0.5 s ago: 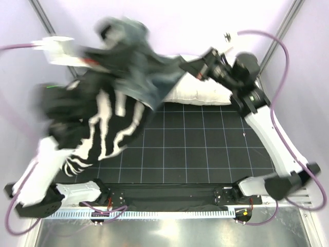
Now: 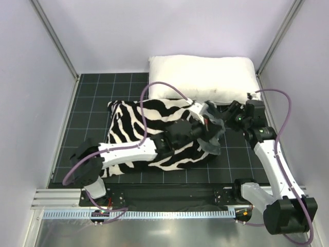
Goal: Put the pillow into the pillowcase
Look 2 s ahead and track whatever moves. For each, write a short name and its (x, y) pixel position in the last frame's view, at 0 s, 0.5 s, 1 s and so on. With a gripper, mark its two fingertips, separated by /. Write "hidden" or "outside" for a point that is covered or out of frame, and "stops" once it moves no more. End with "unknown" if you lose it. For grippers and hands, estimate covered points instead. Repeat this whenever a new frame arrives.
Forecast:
robot's left gripper: (221, 125)/(222, 126) (237, 133)/(252, 141) (199, 130)/(218, 139) (116, 140)/(132, 142) (113, 147)/(128, 149)
robot's right gripper: (217, 116)/(225, 121) (257, 112)/(272, 127) (239, 115)/(255, 126) (227, 127)/(241, 132) (224, 130)/(238, 133)

